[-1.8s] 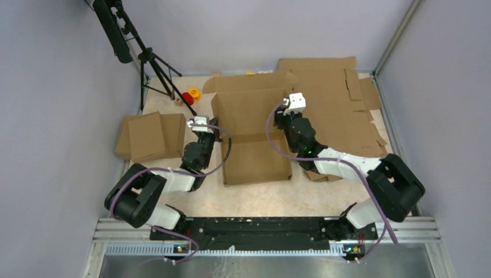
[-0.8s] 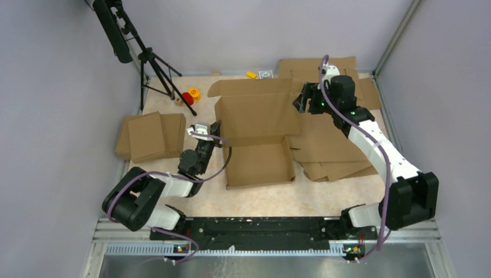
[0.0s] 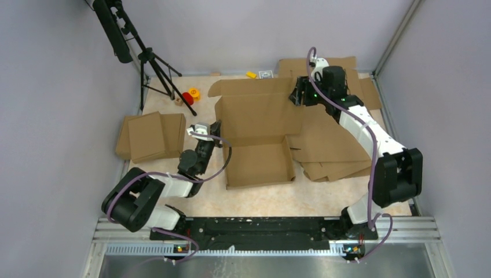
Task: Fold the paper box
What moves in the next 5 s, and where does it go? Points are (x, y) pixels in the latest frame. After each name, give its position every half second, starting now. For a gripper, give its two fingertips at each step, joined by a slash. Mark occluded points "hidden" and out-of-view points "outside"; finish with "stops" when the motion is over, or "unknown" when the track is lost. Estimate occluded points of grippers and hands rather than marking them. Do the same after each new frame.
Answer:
brown cardboard box: (256, 131) (255, 130) (255, 128) (253, 126) (252, 127) (251, 131) (249, 139) (248, 143) (248, 149) stops
robot's left gripper: (221, 120)/(221, 120) (220, 117)/(224, 118) (215, 105)/(221, 105) (214, 103)/(214, 103) (215, 105)/(215, 105) (216, 113)/(216, 113) (215, 125)/(215, 125) (213, 131)/(213, 131) (213, 137)/(213, 137) (213, 140)/(213, 140) (213, 143)/(213, 143)
robot's right gripper: (290, 97)/(301, 96) (290, 100)/(290, 100) (289, 96)/(289, 96) (288, 94)/(288, 94) (285, 93)/(285, 93) (284, 100)/(284, 100) (287, 115)/(287, 115) (284, 124)/(284, 124) (283, 133)/(289, 132) (278, 158)/(297, 150) (274, 133)/(296, 123)

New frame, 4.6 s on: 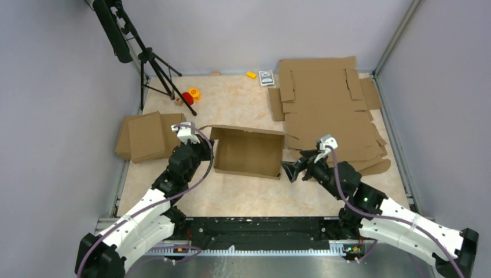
robot's left gripper: (213, 140)/(213, 140) (212, 145)/(212, 145) (210, 154)/(214, 153) (206, 158)/(206, 158) (225, 150)/(225, 150) (222, 153)/(222, 153) (223, 156)/(223, 156) (211, 154)/(214, 153) (222, 146)/(223, 146) (218, 149)/(224, 146) (212, 158)/(218, 156)
robot's right gripper: (282, 161)/(300, 151) (269, 119)/(291, 110) (258, 148)/(272, 142) (255, 156)/(266, 150) (259, 166)/(267, 161) (270, 156)/(279, 152) (274, 160)/(284, 156) (281, 159)/(290, 158) (281, 157)/(283, 157) (279, 156)/(283, 156) (275, 137)/(285, 134)

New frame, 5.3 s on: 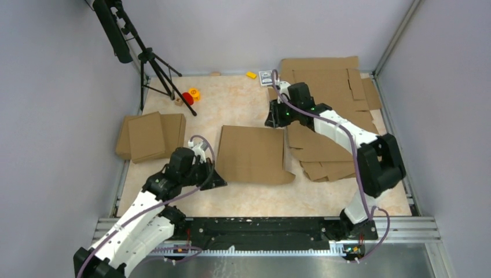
brown cardboard box: (252, 155) (252, 155) (252, 156) (252, 157) (250, 157) (248, 154) (247, 145) (253, 128) (249, 129) (246, 131) (249, 139)
robot's left gripper: (226, 183)/(226, 183) (231, 197)/(231, 197) (236, 195)/(236, 195) (238, 194)/(238, 194) (239, 196)/(239, 196) (239, 194)/(239, 194) (238, 187)/(238, 187) (237, 166)/(237, 166) (240, 148)/(243, 148) (240, 138)/(252, 137) (241, 145)/(251, 144)
robot's right gripper: (266, 124)/(270, 122) (260, 125)/(260, 125) (258, 126)/(263, 125) (258, 130)/(264, 128) (261, 133)/(263, 133) (263, 132)/(264, 133) (264, 129)/(265, 129) (266, 134)/(266, 135) (264, 137)/(265, 137) (258, 140)/(260, 140) (257, 151)/(258, 151)

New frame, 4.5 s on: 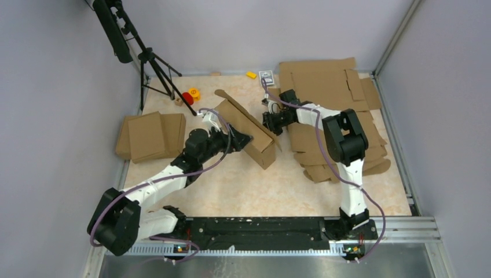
brown cardboard box: (246, 131) (249, 139) (247, 144) (242, 146) (232, 148) (232, 148) (233, 149) (233, 149) (233, 149) (233, 149) (239, 150)
robot's left gripper: (240, 138)/(252, 137) (242, 146)/(252, 145) (239, 160)/(249, 159) (230, 161)/(241, 158) (230, 168)/(239, 163) (231, 173)/(240, 169) (226, 167)/(236, 163) (207, 149)/(218, 142) (206, 134)/(214, 125) (218, 137)/(224, 130) (227, 140)/(233, 135)
robot's right gripper: (258, 141)/(259, 141) (256, 153)/(258, 153) (255, 155)/(257, 154) (250, 150)/(252, 149) (247, 153)/(250, 152) (247, 153)/(250, 152) (258, 145)/(264, 144) (262, 123)/(279, 120) (246, 121)/(257, 121) (236, 128)/(244, 128) (236, 131)/(244, 131)

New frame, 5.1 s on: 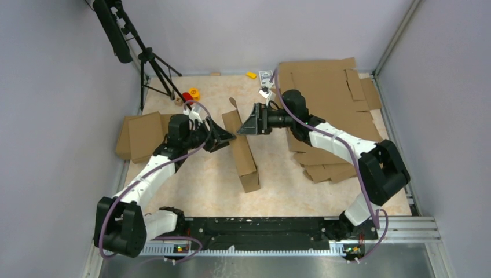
brown cardboard box: (241, 150) (247, 150) (252, 151) (257, 151) stops
robot's left gripper: (230, 141)/(235, 136) (241, 148)/(246, 143) (229, 138)/(234, 134) (218, 116)/(229, 115) (216, 99)/(226, 99) (220, 107)/(234, 112) (235, 109)/(242, 117) (237, 141)/(243, 145) (253, 150)/(258, 155) stops
robot's right gripper: (236, 133)/(244, 132) (251, 138)/(262, 135) (258, 139)/(271, 133) (252, 148)/(271, 135) (256, 159)/(274, 144) (270, 161)/(288, 150) (276, 174)/(287, 169) (280, 170)/(284, 169) (275, 162)/(281, 163) (275, 166)/(294, 167) (292, 170)/(305, 168)

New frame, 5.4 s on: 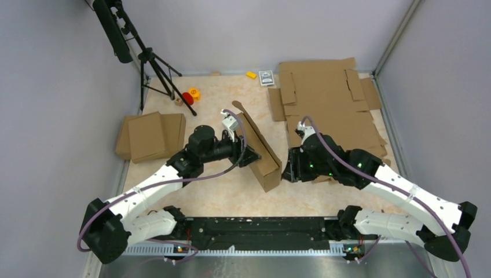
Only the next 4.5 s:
robot's right gripper: (283, 175)/(292, 173) (274, 172)/(282, 169) (274, 168)/(285, 161) (275, 166)/(284, 157) (273, 169)/(280, 159) (270, 171)/(275, 162) (269, 173)/(275, 163) (268, 170)/(276, 158) (267, 169)/(275, 157) (271, 159)/(285, 151)

